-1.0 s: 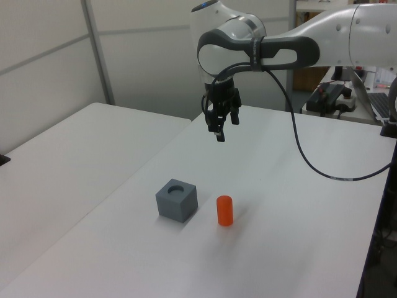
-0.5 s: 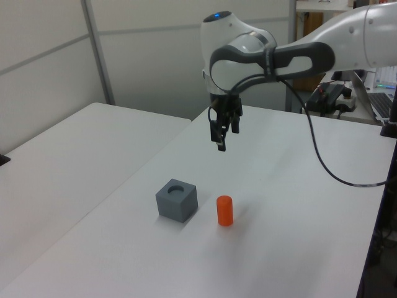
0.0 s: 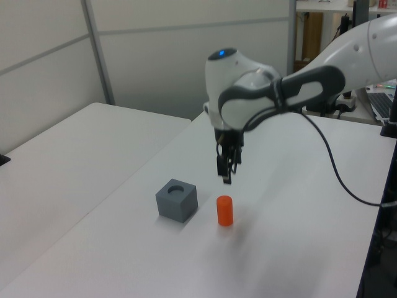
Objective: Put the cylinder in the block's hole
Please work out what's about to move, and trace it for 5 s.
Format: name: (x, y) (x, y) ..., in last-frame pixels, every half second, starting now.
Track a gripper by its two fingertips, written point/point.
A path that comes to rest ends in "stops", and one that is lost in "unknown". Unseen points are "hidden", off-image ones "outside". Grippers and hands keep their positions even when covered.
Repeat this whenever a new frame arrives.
orange cylinder: (225, 210) (225, 210) (223, 208) (210, 192) (189, 175) (176, 180) stops
gripper: (238, 163)/(228, 182) (231, 189)/(223, 209) (229, 201)/(225, 214) (216, 183)/(211, 194) (197, 163)/(189, 171) (183, 171)/(175, 179) (180, 173)/(172, 182) (184, 166)/(172, 180) (200, 152)/(186, 167) (226, 144)/(214, 162) (223, 150)/(210, 167)

